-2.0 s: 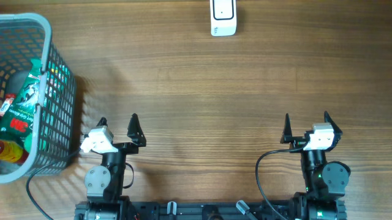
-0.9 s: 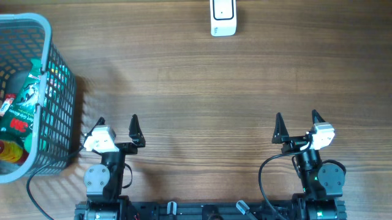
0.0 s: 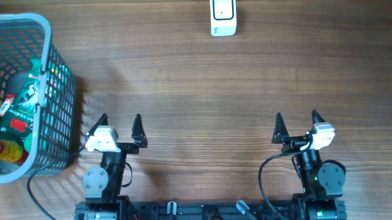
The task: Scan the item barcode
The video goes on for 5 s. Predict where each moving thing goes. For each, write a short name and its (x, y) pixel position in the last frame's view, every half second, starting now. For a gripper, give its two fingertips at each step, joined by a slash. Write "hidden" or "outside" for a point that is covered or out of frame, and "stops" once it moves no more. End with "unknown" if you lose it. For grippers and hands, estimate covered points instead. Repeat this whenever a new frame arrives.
small jar with green lid: (33, 143) (33, 143) hidden (33, 143) hidden hidden hidden hidden hidden hidden (24, 71)
red sauce bottle with yellow label: (10, 152) (10, 152) (10, 152) hidden hidden hidden hidden hidden hidden hidden (12, 162)
robot's left gripper: (107, 114)/(139, 115) (104, 109)/(139, 113) (105, 84)/(138, 84) (48, 60)/(77, 35) (16, 139)/(15, 100) (38, 156)/(36, 122) (44, 159)/(44, 128) (53, 165)/(54, 135) (47, 165)/(47, 134) (48, 159)/(50, 144) outside

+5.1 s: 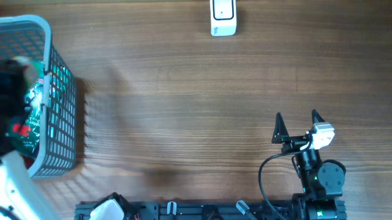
small jar with green lid: (24, 71) (165, 82) (198, 103) (201, 105) stops
robot's left gripper: (19, 87)/(19, 64) (169, 85)/(188, 80) (192, 100)/(209, 101) (181, 89)/(212, 92) outside/(15, 73) outside outside outside (0, 174)/outside (2, 169)/outside outside

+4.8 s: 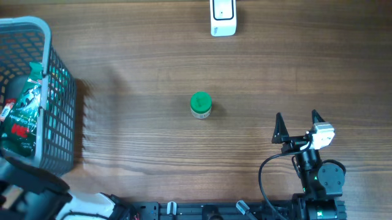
grey plastic basket: (34, 100) (33, 102) (33, 105) (32, 106) stops
red sauce bottle with yellow label: hidden (5, 166) hidden hidden (10, 157) (10, 158) (7, 157) (7, 156) hidden hidden (156, 71)
robot's left gripper: outside outside outside outside outside outside outside outside outside (19, 59)/(22, 41) (124, 61)/(139, 55)

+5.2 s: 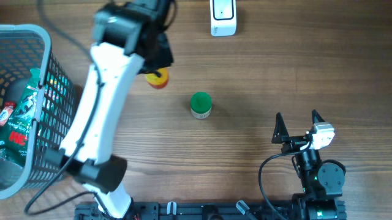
red sauce bottle with yellow label: (156, 71) (176, 78) (182, 87) stops
green 3M gloves packet: (26, 119) (26, 119) (26, 119) (26, 119) (26, 119) (26, 119) (26, 119) (26, 119) (20, 111) (15, 88) (26, 69)
robot's left gripper: (145, 64)/(160, 61) (171, 67)/(185, 67) (175, 79)/(190, 81) (137, 43)/(175, 40) outside (10, 134)/outside (37, 123)/(21, 100) (58, 129)/(47, 113) (28, 117)/(28, 116) (6, 115)/(6, 115) outside

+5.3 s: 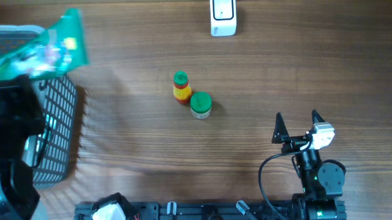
green 3M gloves packet: (34, 56) (110, 89) (148, 110) (155, 117) stops
light teal wipes packet: (37, 134) (37, 134) (37, 134) (37, 134) (37, 134) (37, 134) (37, 134) (37, 134) (27, 118) (9, 91) (99, 55)
robot's left gripper: (27, 76)/(27, 76) (118, 102)/(118, 102) (151, 119)/(151, 119) (140, 123)/(167, 107) (132, 88)/(160, 69) outside/(1, 61) (11, 153)/outside (40, 144)/(29, 122) (47, 148)/(36, 133) outside (92, 50)/(97, 40)

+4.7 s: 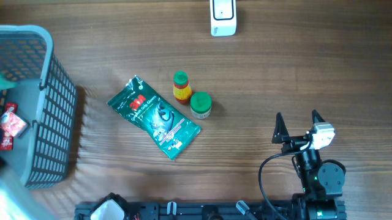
light teal wipes packet: (2, 81) (152, 54) (236, 87) (232, 112) stops
small red and white pack: (13, 124) hidden (13, 124) (13, 124) hidden (13, 124) (13, 124) hidden hidden hidden (111, 11)
robot's left gripper: outside (168, 55)/(178, 49) (235, 94)/(245, 95) (225, 98)/(251, 101) (70, 25)/(111, 2) outside (12, 139)/(3, 122) (26, 140)/(17, 124) (23, 131)/(23, 130) outside (81, 22)/(81, 22)

